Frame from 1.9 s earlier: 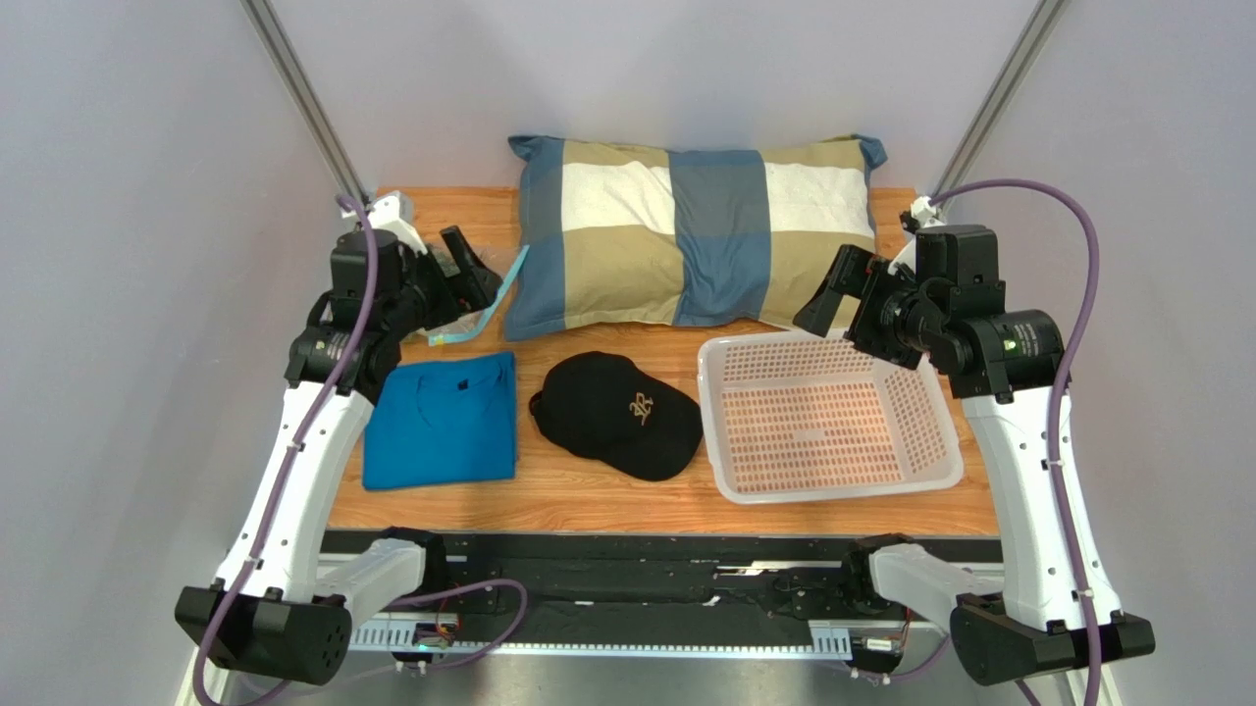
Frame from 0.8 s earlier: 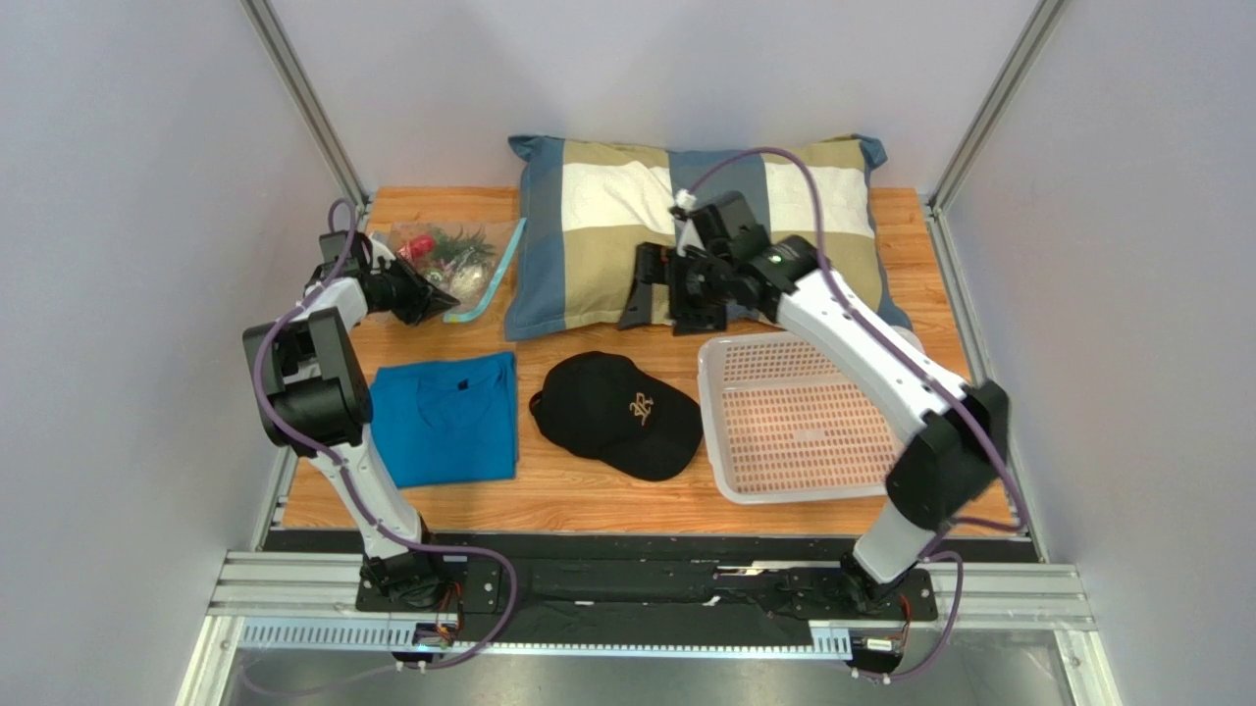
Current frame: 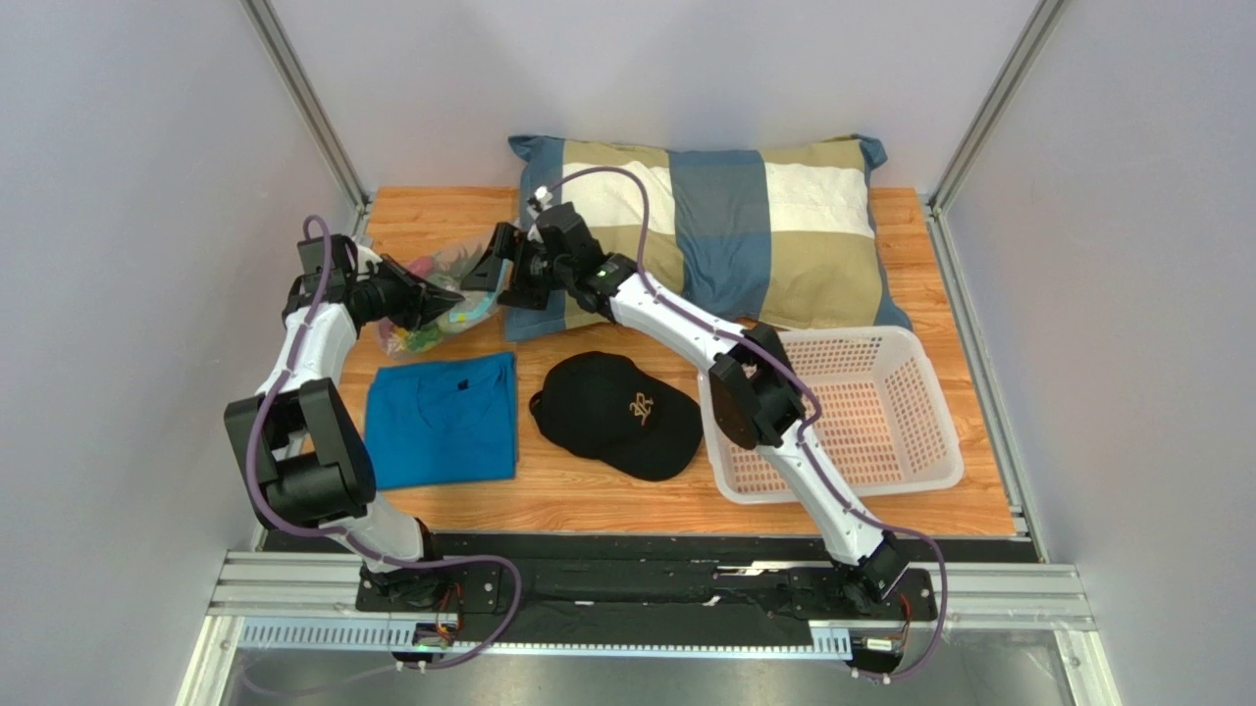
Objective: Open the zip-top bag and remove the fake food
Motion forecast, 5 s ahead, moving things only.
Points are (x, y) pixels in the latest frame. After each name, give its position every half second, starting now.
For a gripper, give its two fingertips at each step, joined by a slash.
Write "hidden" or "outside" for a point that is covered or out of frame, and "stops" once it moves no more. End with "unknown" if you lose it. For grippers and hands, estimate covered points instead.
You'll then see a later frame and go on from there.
clear zip-top bag: (438, 296) (436, 300) (464, 275) (472, 276) (469, 278) stops
white toy radish: (451, 316) (444, 325) (463, 299) (474, 301) (471, 314) (476, 317) (473, 326) stops
toy pineapple: (442, 277) (443, 277) (469, 259) (476, 257) (470, 260) (469, 264) (464, 270) stops
robot's left gripper: (461, 297)/(461, 297) (448, 312)/(454, 300) (456, 334)/(465, 315) (460, 315)/(467, 296) (465, 300)/(465, 300) (461, 292)/(461, 292) (452, 291)/(452, 291) (456, 299)/(456, 299) stops
robot's right gripper: (463, 288)/(497, 301) (461, 290)/(461, 290) (466, 267)/(467, 267) (463, 266)/(464, 266) (456, 269)/(460, 276) (466, 289)/(487, 310) (458, 324)/(474, 340) (460, 318)/(475, 334) (468, 314)/(481, 329) (462, 305)/(471, 317) (459, 312)/(464, 319)

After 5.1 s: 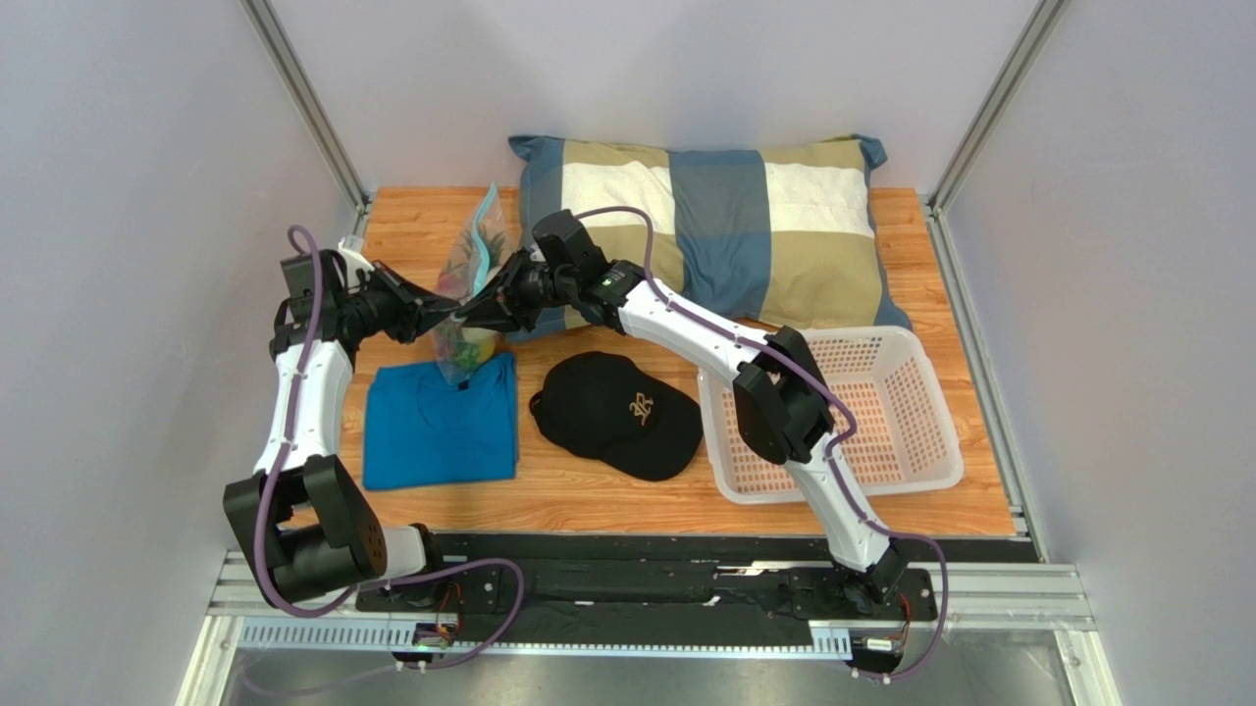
white toy radish: (477, 331) (477, 331) (489, 316) (492, 314) (493, 319) (493, 320) (493, 320) (493, 309) (483, 301) (490, 295) (483, 288)
toy pineapple: (463, 275) (463, 275) (470, 261) (473, 260) (471, 277) (471, 284) (471, 286) (460, 296) (450, 298) (447, 294) (439, 293)
robot's left gripper: (457, 303)/(457, 303) (458, 306)/(458, 306) (460, 316)/(460, 316) (456, 306)/(461, 298) (461, 251)/(478, 240) (471, 248)/(515, 235) (477, 252)/(516, 239) (468, 254)/(468, 254) (447, 272)/(447, 272) (440, 265)/(440, 265) (427, 263)/(427, 263)
robot's right gripper: (458, 316)/(463, 323) (463, 320)/(464, 321) (479, 297)/(479, 298) (467, 292)/(467, 292) (478, 319)/(479, 320) (485, 324)/(485, 324) (490, 323)/(491, 323) (513, 297)/(542, 292) (507, 320)/(536, 305) (484, 324)/(512, 291) (487, 308)/(508, 286)

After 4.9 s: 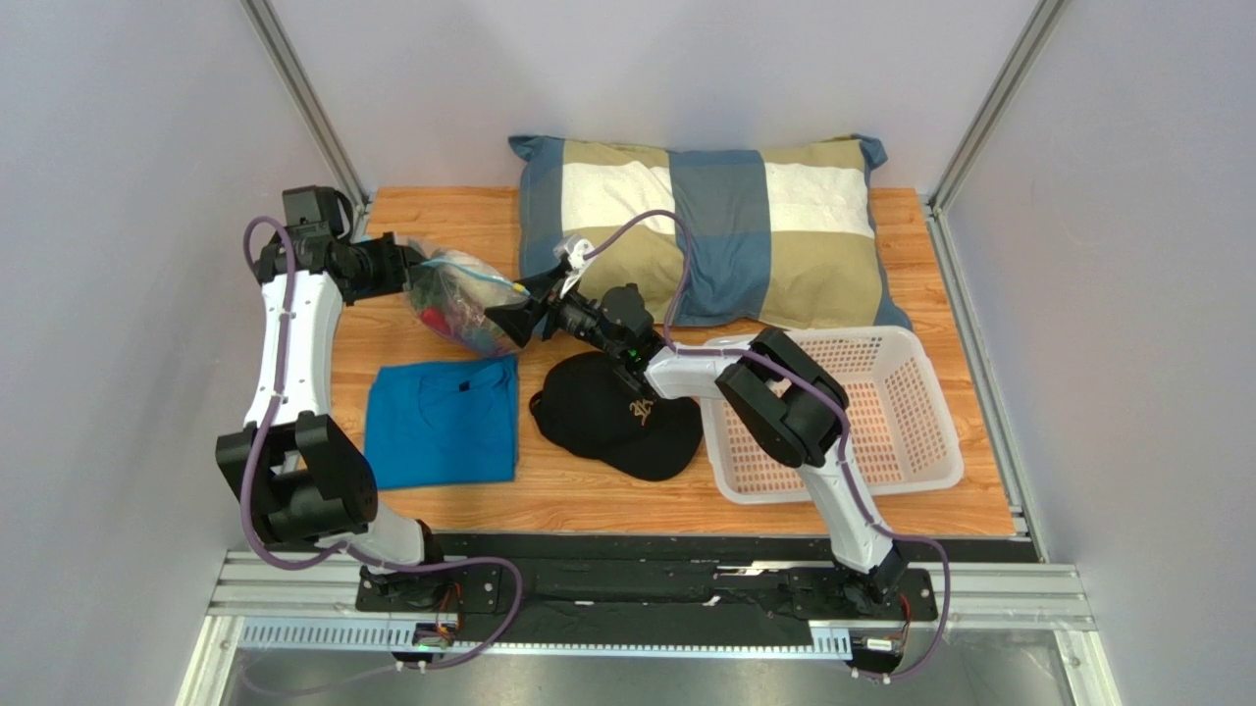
clear zip-top bag: (465, 300) (461, 308) (450, 322) (455, 329) (463, 332) (467, 333) (467, 333) (469, 333) (479, 331) (459, 328) (446, 328)
white toy radish: (485, 288) (473, 286) (460, 302) (465, 315) (472, 320) (473, 320) (473, 320) (477, 320) (500, 319) (467, 312) (448, 300)
toy pineapple: (440, 292) (434, 302) (427, 323) (433, 329) (440, 332) (447, 335) (448, 335) (449, 335) (462, 336) (440, 347) (440, 345)
robot's left gripper: (430, 264)/(430, 264) (414, 272)/(414, 255) (457, 237)/(473, 235) (485, 273)/(502, 279) (491, 281)/(503, 289) (504, 280)/(510, 284) (509, 285)/(509, 285) (505, 288)/(505, 288) (482, 299)/(482, 299) (418, 320)/(418, 320) (403, 335)/(403, 335)
robot's right gripper: (486, 311)/(510, 287) (489, 292)/(490, 292) (473, 312)/(473, 312) (489, 314)/(489, 314) (490, 317)/(490, 317) (490, 318)/(490, 318) (490, 318)/(490, 314) (494, 309)/(494, 309) (492, 293)/(492, 292) (471, 290)/(471, 289) (448, 267)/(448, 267)

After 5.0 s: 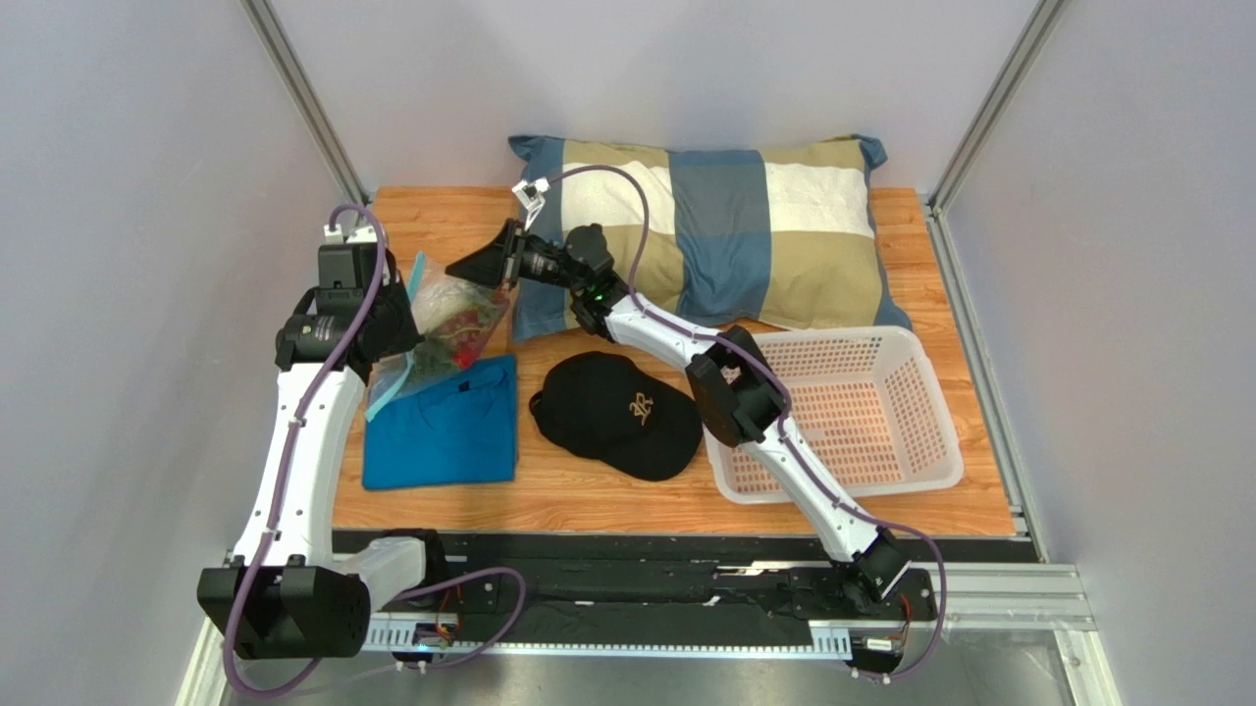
clear zip-top bag: (446, 328) (455, 318) (459, 320) (459, 320) (459, 322) (457, 322) (454, 317) (447, 304) (459, 308) stops
robot's left gripper: (404, 335)/(404, 335) (428, 311)/(428, 311) (442, 312)/(442, 312) (444, 315)/(444, 315) (439, 315)/(445, 315) (429, 306)/(447, 307) (424, 301)/(424, 301) (380, 335)/(380, 335) (430, 350)/(430, 350) (461, 341)/(461, 341) (445, 349)/(480, 331)
robot's right gripper: (451, 266)/(452, 266) (501, 271)/(501, 258) (465, 271)/(462, 242) (465, 277)/(463, 252) (461, 280)/(461, 280) (462, 279)/(462, 279) (458, 262)/(459, 262) (464, 233)/(464, 233) (492, 243)/(511, 250) (521, 251)/(538, 263) (492, 309)/(494, 310)

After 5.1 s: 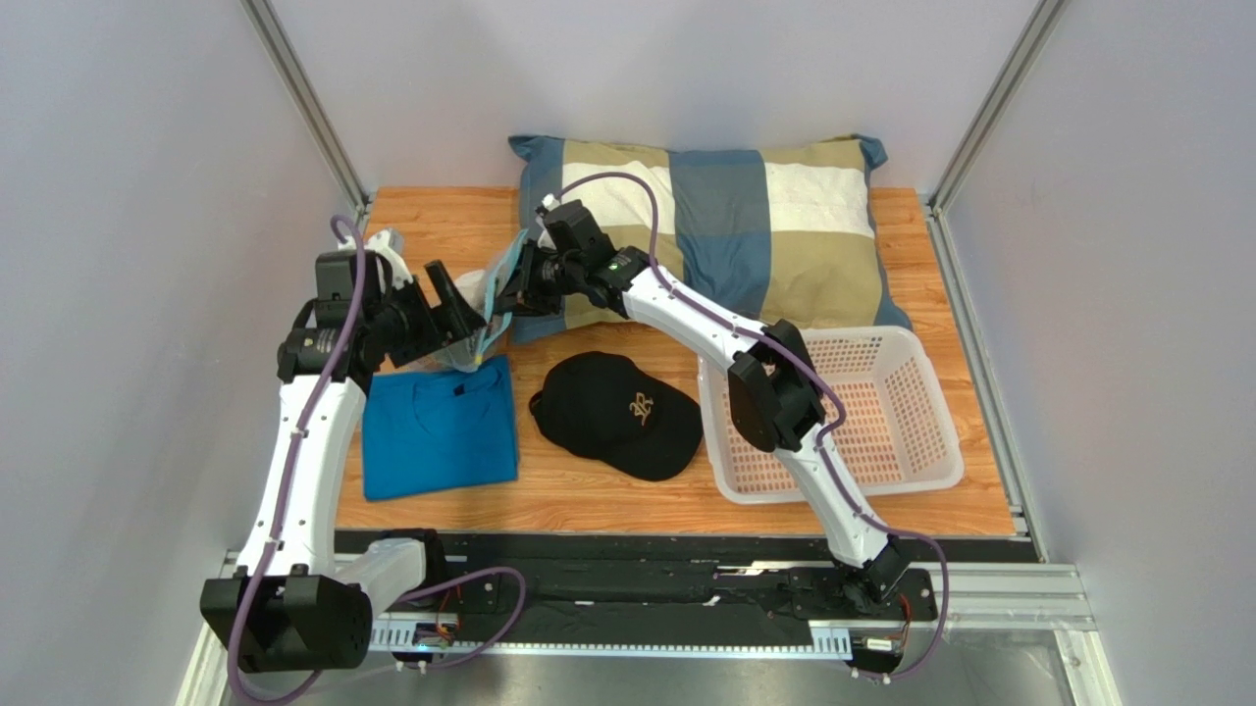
white toy radish: (465, 296) (465, 307) (450, 312) (457, 299) (456, 305) (459, 310) (458, 311) (455, 314) (467, 304) (475, 310) (614, 292)
robot's left gripper: (439, 341)/(482, 321) (473, 283)/(522, 276) (468, 287)/(498, 285) (476, 272)/(476, 272) (479, 273)/(479, 273) (486, 280)/(486, 280) (484, 280)/(484, 280) (482, 292)/(482, 292) (454, 299)/(454, 299) (431, 293)/(431, 293) (429, 293)/(429, 293)
robot's right gripper: (492, 312)/(494, 312) (500, 319)/(500, 319) (500, 309)/(501, 309) (508, 294)/(534, 298) (475, 292)/(493, 297) (471, 288)/(495, 303) (460, 289)/(486, 307) (454, 295)/(470, 307) (471, 285)/(485, 299) (482, 295)/(496, 308) (614, 297)/(630, 301)

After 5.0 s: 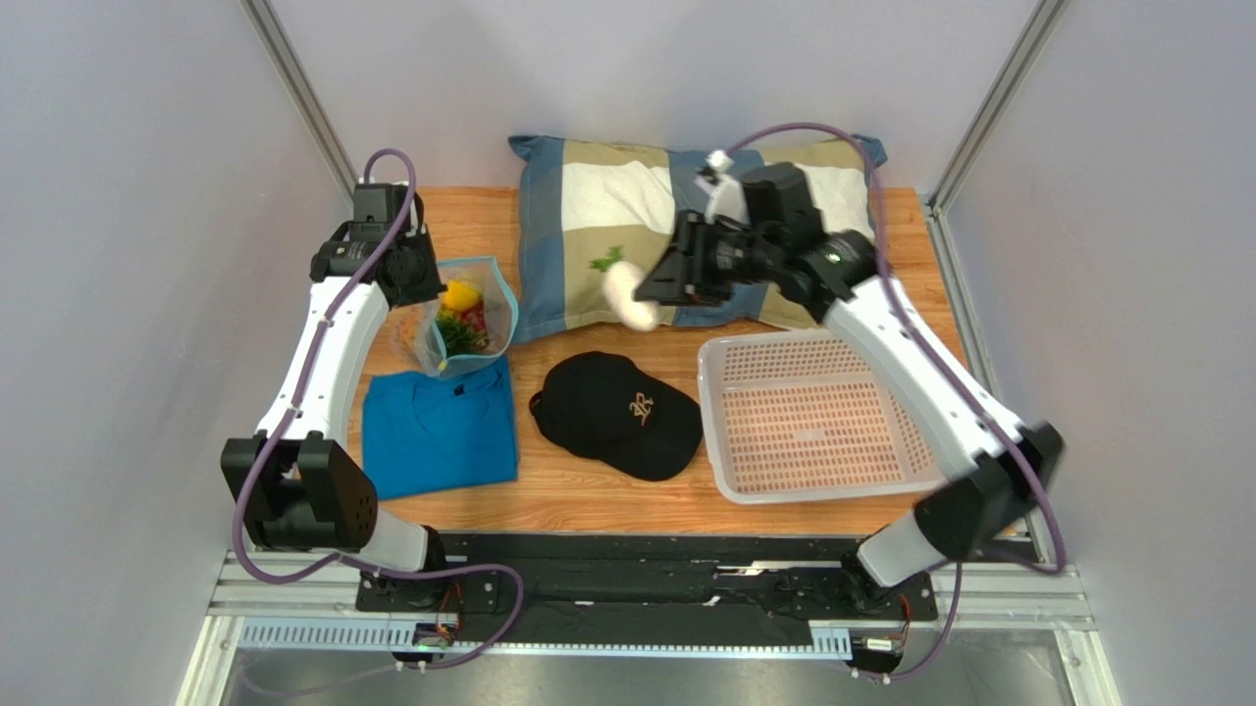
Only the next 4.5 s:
white toy radish: (626, 290) (753, 421) (758, 423) (779, 425) stops
robot's left gripper: (430, 293)/(430, 293) (451, 293)/(451, 293) (464, 289)/(464, 289) (467, 292)/(467, 292) (468, 293)/(468, 293) (468, 292)/(468, 292) (463, 302)/(463, 302) (442, 309)/(442, 309) (438, 300)/(438, 300) (442, 275)/(442, 275)
robot's right gripper: (633, 299)/(650, 302) (748, 429)/(768, 428) (738, 431)/(782, 431) (575, 314)/(614, 308) (456, 332)/(482, 328) (446, 349)/(481, 343) (451, 339)/(457, 338) (459, 315)/(459, 315) (463, 327)/(463, 327) (434, 317)/(434, 317)

